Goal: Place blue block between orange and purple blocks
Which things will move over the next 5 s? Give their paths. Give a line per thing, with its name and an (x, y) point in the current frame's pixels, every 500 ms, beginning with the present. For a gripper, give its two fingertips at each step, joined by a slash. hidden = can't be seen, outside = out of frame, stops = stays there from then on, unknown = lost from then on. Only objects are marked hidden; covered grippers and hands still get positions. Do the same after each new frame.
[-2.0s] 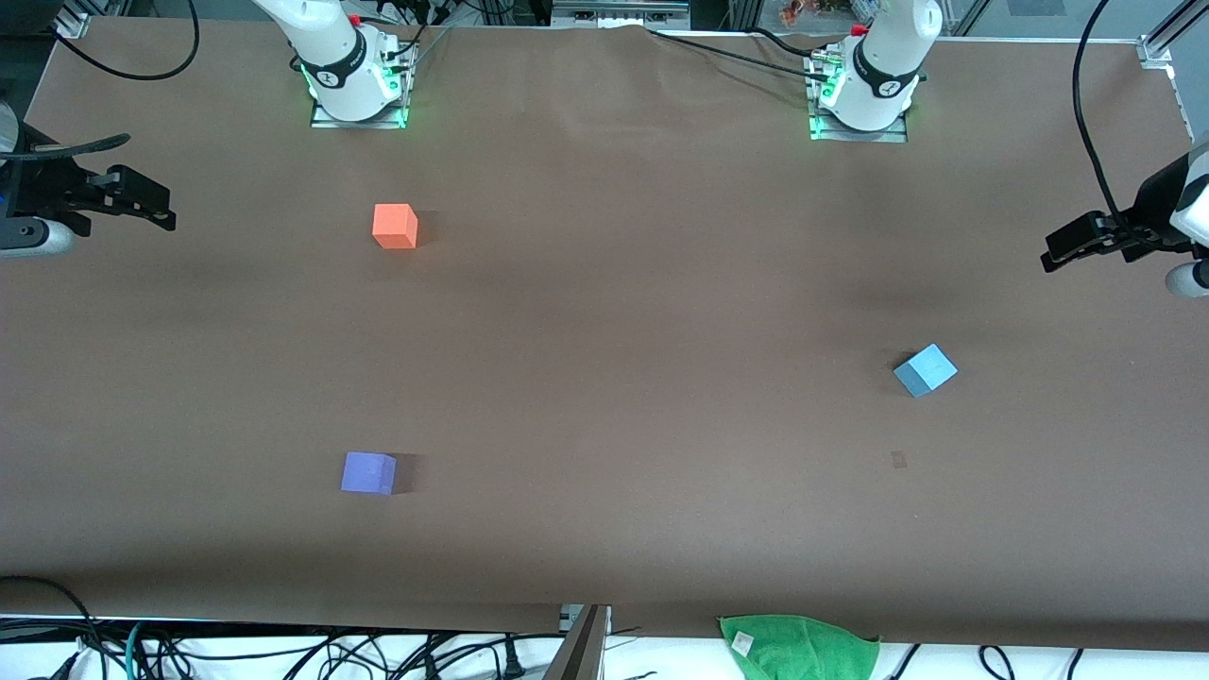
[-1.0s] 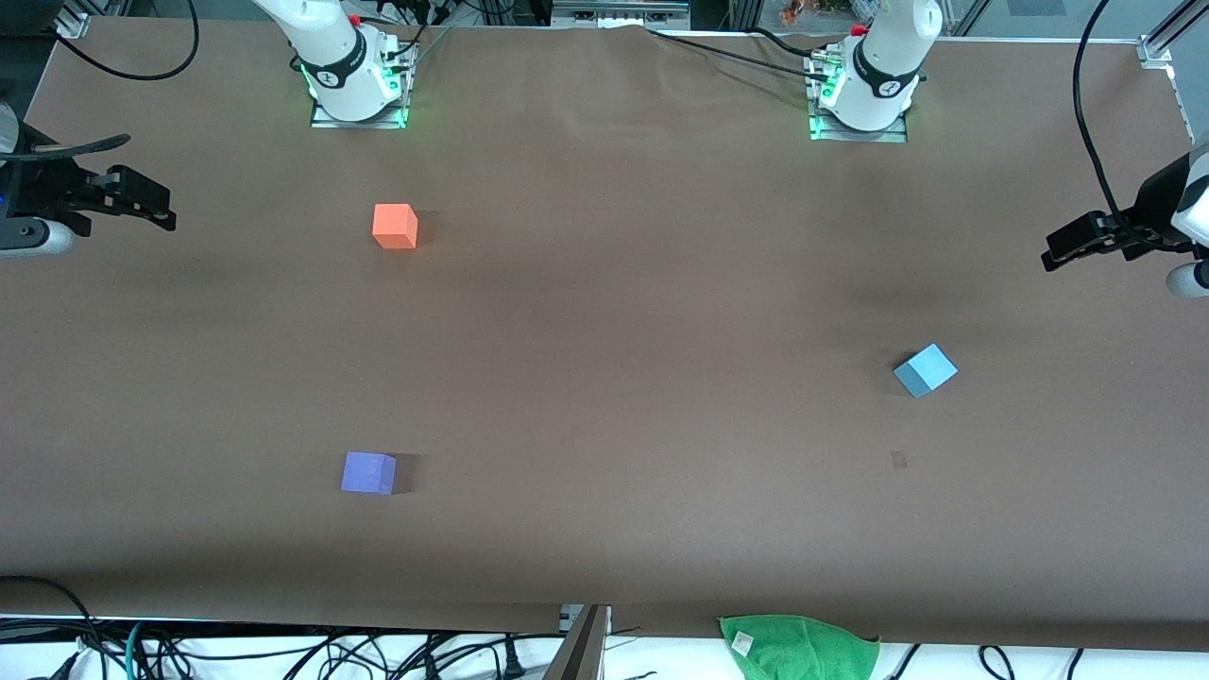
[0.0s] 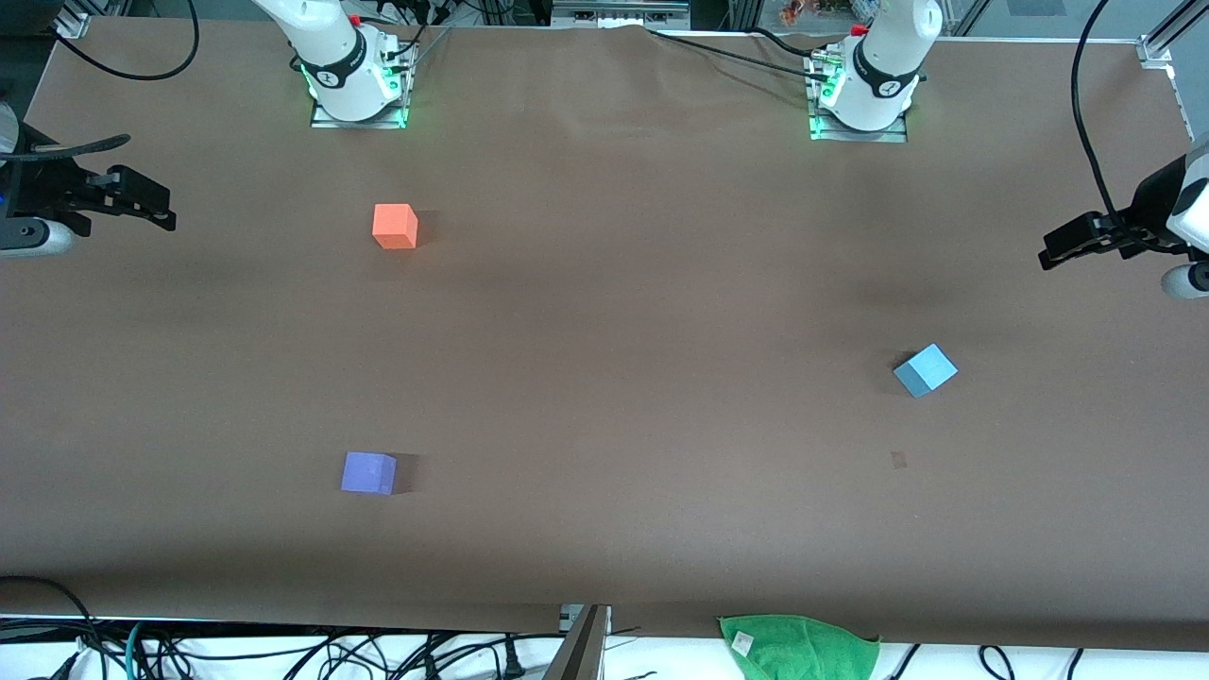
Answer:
robot's left gripper: (1045, 261)/(1118, 251) (1045, 261)/(1117, 250) (1040, 262)/(1112, 250) (1039, 263)/(1111, 250) (1039, 263)/(1111, 249) (996, 311)/(1057, 296) (941, 348)/(989, 333) (917, 367)/(960, 349) (901, 373)/(942, 356) stops

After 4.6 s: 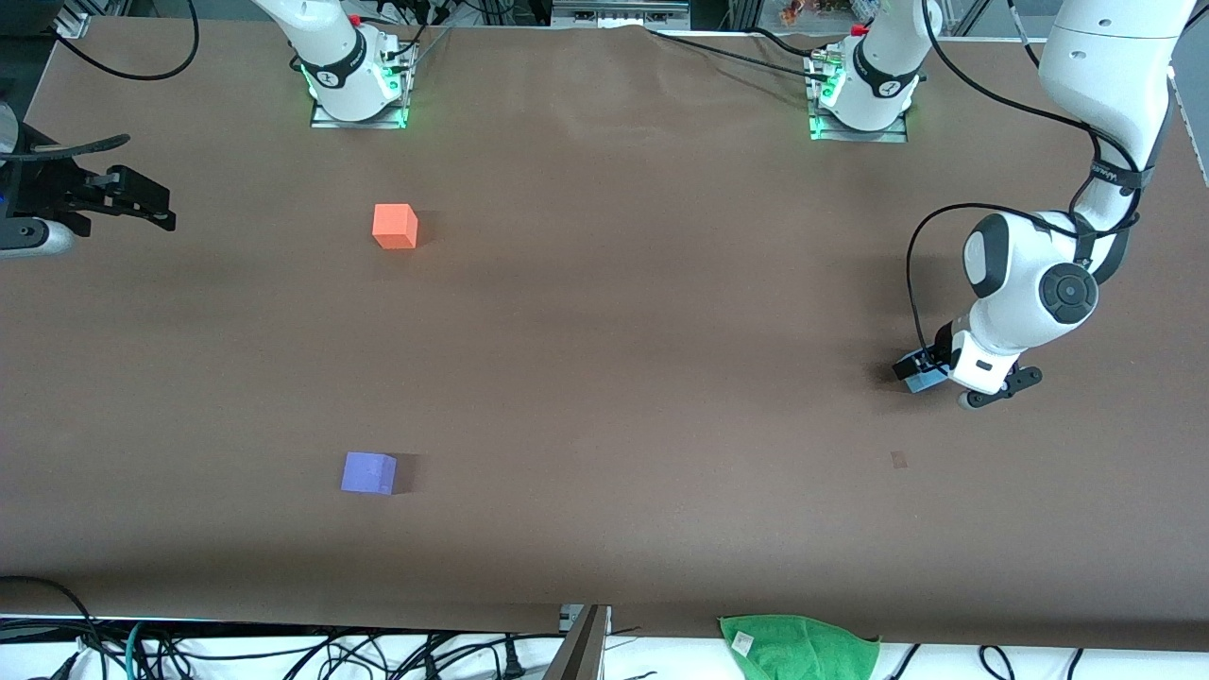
light blue block: (926, 370) (914, 373) (903, 377) (814, 356) (688, 322) (569, 291) (571, 296) hidden (572, 298) stops
robot's left gripper: (899, 374)/(942, 356) (902, 373)/(945, 356) (899, 380)/(927, 369) (806, 363)/(833, 346) (651, 315)/(675, 296) (555, 289)/(578, 269) (555, 300)/(577, 279) (553, 319)/(590, 287) (630, 344)/(672, 310) (781, 375)/(831, 338) (901, 354)/(960, 329)
robot's right gripper: (92, 228)/(169, 224) (92, 229)/(169, 224) (91, 228)/(169, 224) (91, 228)/(169, 224) (91, 228)/(168, 224) (91, 229)/(168, 224) (94, 232)/(170, 227) (105, 245)/(179, 240) (120, 254)/(193, 249) (164, 264)/(233, 264) (342, 285)/(404, 296)

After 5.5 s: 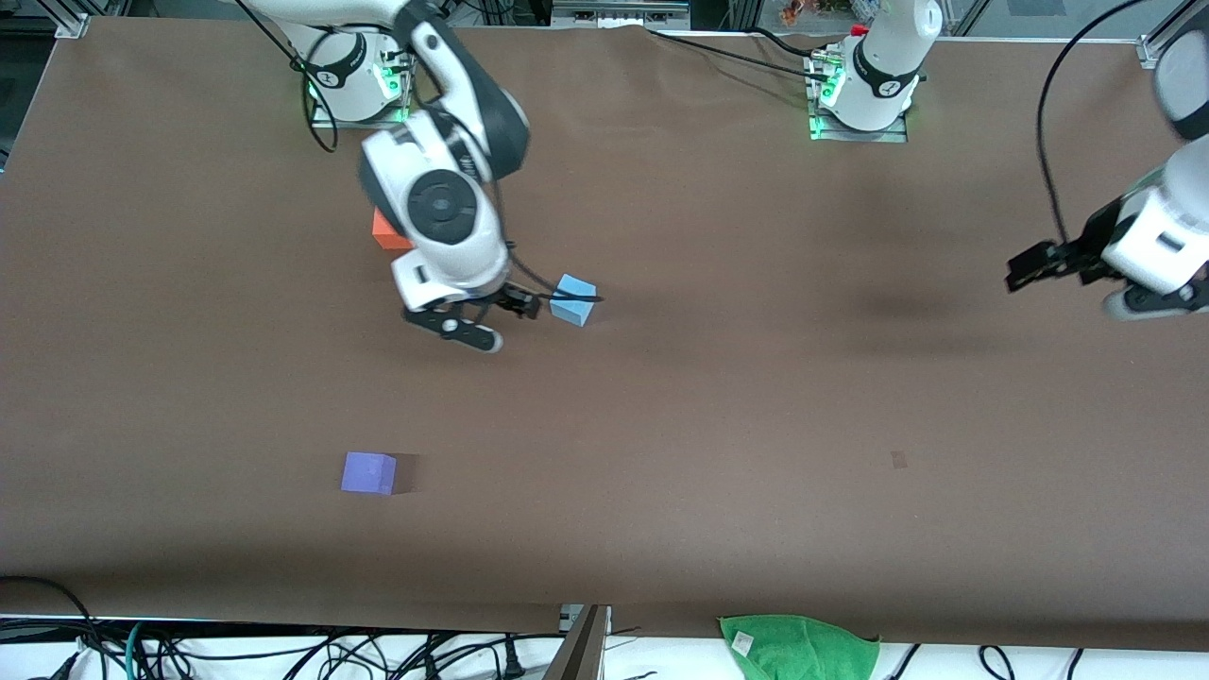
light blue block: (572, 298) (572, 298) (572, 298) (572, 298) (572, 298) (572, 298) (570, 301) (508, 322) (416, 346) (366, 346) (371, 347)
robot's left gripper: (1011, 284)/(1078, 277) (1036, 257)/(1107, 252) (1026, 269)/(1097, 266) stops
robot's right gripper: (468, 292)/(520, 313) (542, 283)/(589, 305) (547, 290)/(589, 312) (550, 276)/(592, 298) (550, 272)/(592, 293) (551, 277)/(593, 298) (556, 287)/(586, 302) (520, 315)/(547, 325) (393, 338)/(424, 344) (346, 336)/(376, 338) (354, 339)/(382, 341)

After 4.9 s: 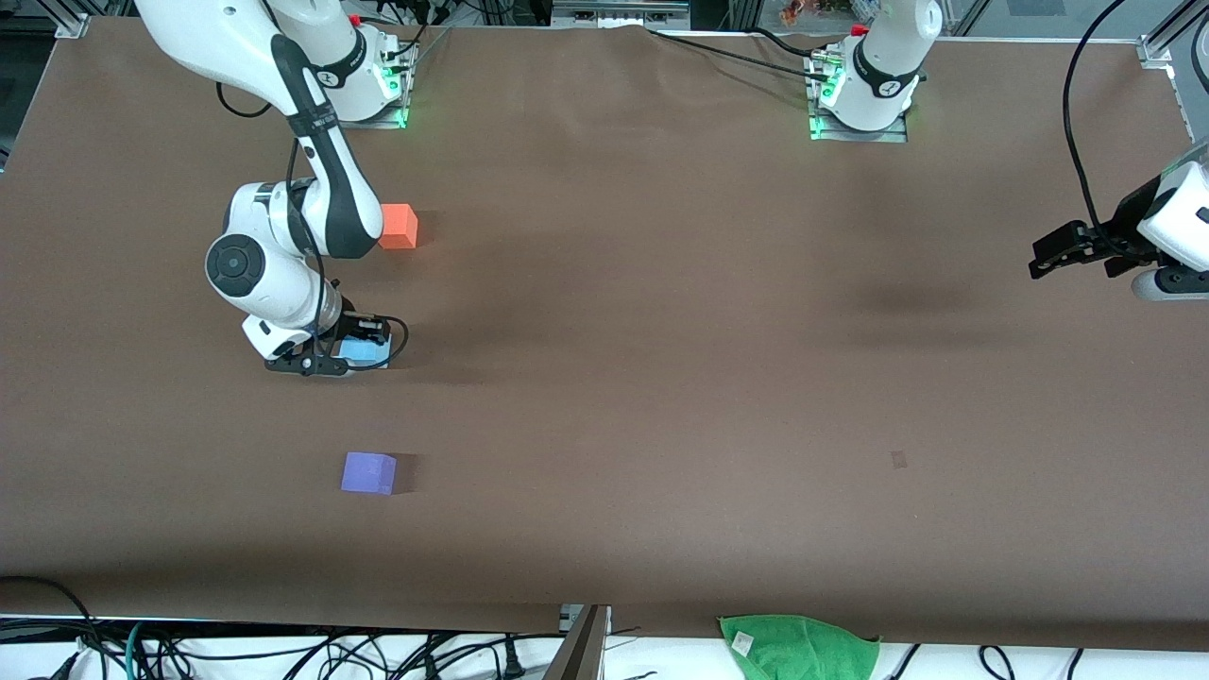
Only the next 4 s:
robot's left gripper: (1035, 271)/(1105, 269) (1034, 271)/(1104, 269) (1034, 271)/(1104, 269) (1035, 271)/(1105, 269) (1036, 268)/(1107, 266) (1034, 267)/(1104, 265) (1038, 264)/(1111, 262) (1055, 270)/(1130, 267) (1053, 273)/(1127, 271)
robot's right gripper: (350, 338)/(378, 340) (369, 339)/(397, 341) (357, 342)/(405, 344) (303, 331)/(361, 329) (193, 316)/(263, 306) (154, 283)/(227, 274) (117, 239)/(191, 226) (85, 210)/(165, 198) (110, 205)/(187, 198)

